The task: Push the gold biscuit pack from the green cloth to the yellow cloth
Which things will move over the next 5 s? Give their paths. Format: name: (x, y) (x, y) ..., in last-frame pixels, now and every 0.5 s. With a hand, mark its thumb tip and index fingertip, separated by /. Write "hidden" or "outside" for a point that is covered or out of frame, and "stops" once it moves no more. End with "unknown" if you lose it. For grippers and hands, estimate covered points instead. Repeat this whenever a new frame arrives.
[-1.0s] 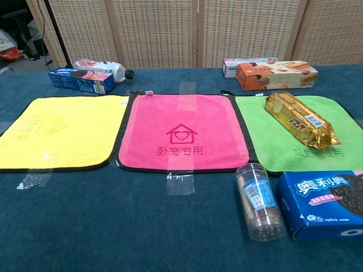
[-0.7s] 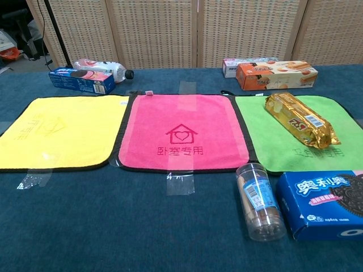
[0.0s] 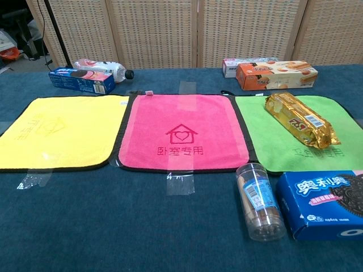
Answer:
gold biscuit pack: (301, 120) (301, 120) (301, 120) (288, 120) (254, 120) (230, 118) (225, 115) (225, 115) (225, 115) (213, 118) (166, 131)
right robot hand: outside (362, 79)/(358, 69) (362, 106)/(328, 97) (333, 114)/(299, 106) (291, 115)/(259, 108) (257, 115)/(230, 108) (223, 117)/(198, 111) (242, 88)/(215, 81) (290, 83)/(267, 75) (263, 112)/(243, 102) (215, 115)/(197, 106)

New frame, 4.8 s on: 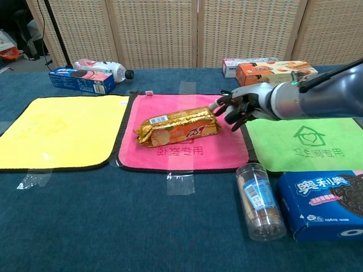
gold biscuit pack: (178, 127) (147, 136) (147, 136) (147, 136) (147, 136) (147, 136) (147, 136) (147, 136) (129, 140) (97, 144) (58, 138)
right robot hand: (227, 118)/(209, 108) (196, 112)/(179, 104) (270, 76)/(246, 37) outside outside outside outside outside outside outside outside
left robot hand: outside outside outside (0, 94)/(20, 39) (81, 138)/(141, 83) (151, 114)/(189, 100) (186, 114)/(205, 125) (189, 127)/(194, 144) (163, 130)/(163, 146) (121, 129)/(120, 142) (77, 120)/(75, 134)

